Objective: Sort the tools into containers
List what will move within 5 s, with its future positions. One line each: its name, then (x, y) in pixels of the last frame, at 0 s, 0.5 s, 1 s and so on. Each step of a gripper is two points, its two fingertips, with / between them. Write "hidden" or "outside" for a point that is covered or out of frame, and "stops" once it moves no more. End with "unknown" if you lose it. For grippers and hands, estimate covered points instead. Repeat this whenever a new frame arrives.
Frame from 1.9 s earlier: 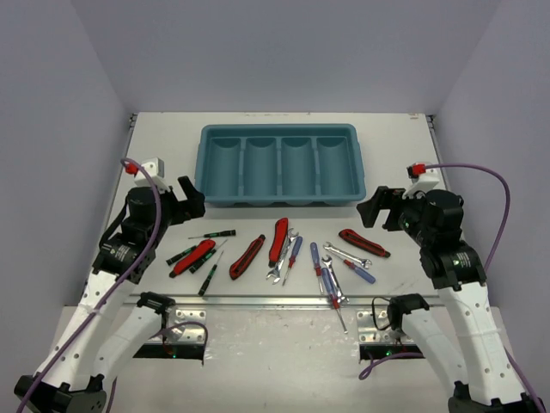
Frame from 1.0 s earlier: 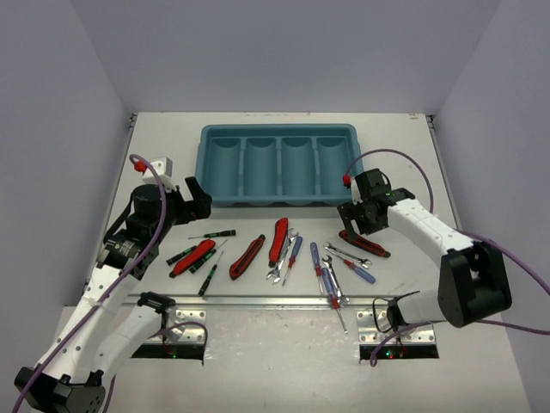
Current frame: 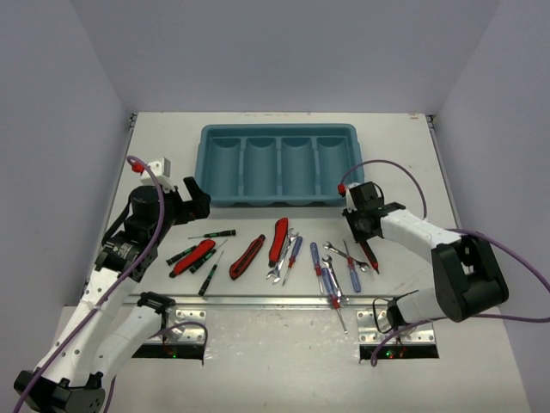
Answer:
red and black utility knife: (365, 249) (362, 203) (330, 157) (337, 169) stops
red and black utility knife: (247, 257) (247, 257) (247, 257) (247, 257) (247, 257) (247, 257) (248, 258) (258, 238) (279, 211) (304, 181) (324, 161)
robot's left gripper: (177, 200)/(208, 197) (176, 200)/(207, 197) (177, 200)/(208, 197) (185, 202)/(215, 200) (235, 237)/(262, 247) (235, 247)/(258, 255) (248, 256)/(254, 258) (258, 237)/(266, 239) (283, 204)/(290, 204) (278, 199)/(299, 197) (208, 180)/(240, 173)
robot's right gripper: (356, 237)/(360, 236) (353, 179)/(357, 178) (319, 141)/(338, 140) (321, 151)/(351, 150) (324, 206)/(349, 202) (323, 214)/(347, 207) (322, 217)/(346, 210) (308, 228)/(322, 219) (278, 239)/(288, 229) (279, 220)/(282, 219) (331, 173)/(335, 173)

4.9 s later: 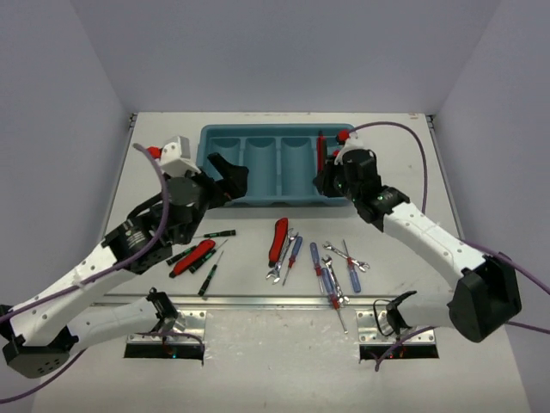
red and black utility knife: (321, 158) (333, 173) (328, 175) (326, 176) (326, 176) (326, 176) hidden (326, 176) stops
red and black utility knife: (278, 242) (278, 242) (278, 242) (276, 242) (273, 240) (278, 216) (285, 201) (306, 182) (330, 173) (339, 173) (339, 173)
robot's left gripper: (216, 177)/(247, 169) (238, 215)/(269, 218) (260, 226)/(286, 232) (273, 233)/(283, 236) (269, 234)/(277, 235) (275, 205)/(283, 205) (283, 195)/(291, 193) (257, 182)/(288, 174) (190, 186)/(220, 172) (177, 225)/(201, 205) (186, 247)/(206, 223)
robot's right gripper: (315, 180)/(319, 180) (329, 166)/(349, 166) (336, 182)/(367, 180) (332, 191)/(361, 188) (324, 197)/(350, 192) (302, 222)/(316, 212) (286, 221)/(287, 220) (298, 200)/(300, 200) (332, 170)/(340, 170) (331, 168)/(357, 168) (325, 169)/(350, 168)

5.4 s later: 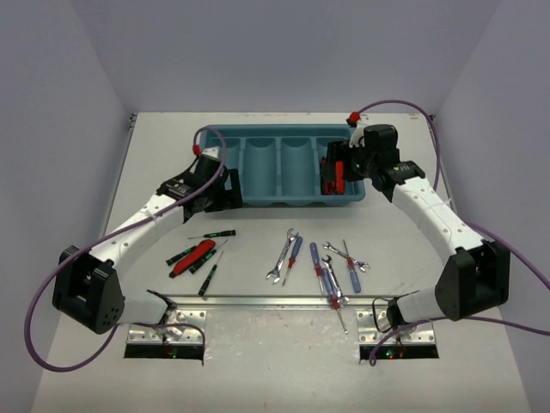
robot's left gripper: (211, 206)/(241, 204) (203, 219)/(227, 235) (196, 229)/(218, 248) (199, 231)/(216, 248) (204, 235)/(216, 245) (205, 237)/(215, 245) (206, 233)/(218, 242) (193, 226)/(209, 237) (194, 233)/(211, 245) (196, 239)/(211, 250) (198, 241)/(209, 249)

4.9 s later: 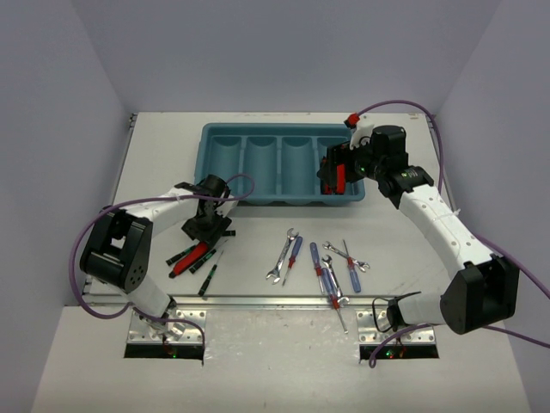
red and black utility knife: (192, 257) (192, 257) (193, 257) (194, 254) (198, 243) (205, 224) (214, 205) (247, 189) (270, 183) (287, 183) (332, 167)
robot's left gripper: (197, 240)/(209, 249) (199, 241)/(210, 250) (203, 245)/(211, 251) (204, 241)/(211, 246) (206, 230)/(214, 235) (206, 219)/(214, 224) (217, 188)/(226, 192) (246, 166)/(254, 166) (256, 177)/(262, 174) (239, 166)/(261, 158) (175, 183)/(207, 176)
robot's right gripper: (319, 172)/(343, 163) (319, 173)/(343, 163) (319, 173)/(343, 164) (318, 174)/(342, 164) (318, 174)/(342, 164) (314, 176)/(337, 167) (291, 192)/(307, 180) (268, 208)/(282, 193) (257, 193)/(265, 186) (273, 187)/(275, 186) (343, 156)/(346, 157)

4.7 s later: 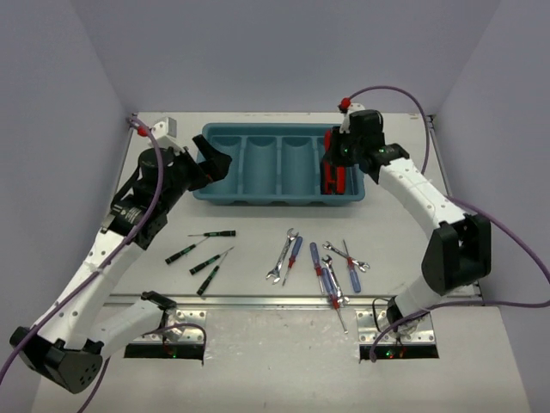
red and black utility knife: (329, 157) (333, 173) (333, 173) (333, 173) (333, 173) (333, 173) hidden (333, 173) stops
blue and red screwdriver: (352, 268) (352, 268) (352, 268) (352, 268) (352, 269) (352, 271) (323, 216) (302, 175) (298, 174) stops
robot's left gripper: (202, 166)/(230, 158) (166, 205)/(199, 199) (173, 206)/(204, 202) (179, 207)/(210, 205) stops
robot's right gripper: (325, 158)/(328, 157) (332, 154)/(351, 154) (338, 206)/(360, 202) (341, 258)/(351, 256) (344, 264)/(353, 262) (348, 269)/(352, 268) (327, 227)/(331, 226) (293, 158)/(297, 158) (303, 179)/(331, 175) (316, 240)/(334, 237) (309, 251)/(317, 249)

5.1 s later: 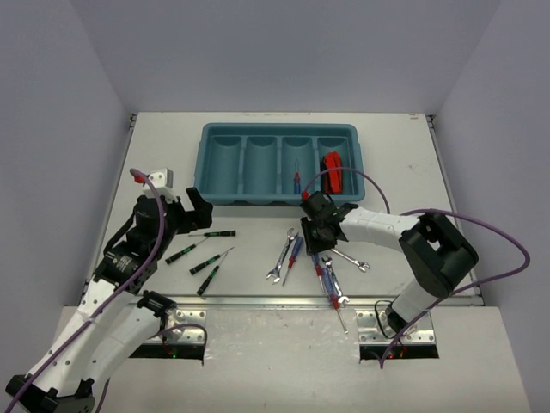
blue and red screwdriver: (317, 266) (314, 260) (306, 225) (300, 176) hidden (297, 165) stops
blue and red screwdriver: (293, 259) (293, 259) (293, 259) (293, 259) (293, 259) (293, 259) (293, 259) (297, 261) (294, 244) (294, 158) (293, 168)
robot's right gripper: (308, 252)/(315, 251) (309, 248)/(312, 247) (299, 193)/(303, 193) (289, 143)/(306, 145) (285, 198)/(314, 196) (285, 230)/(311, 232) (291, 242)/(305, 243) (298, 247)/(301, 247) (292, 219)/(295, 220) (292, 134)/(298, 134) (298, 162)/(326, 159)

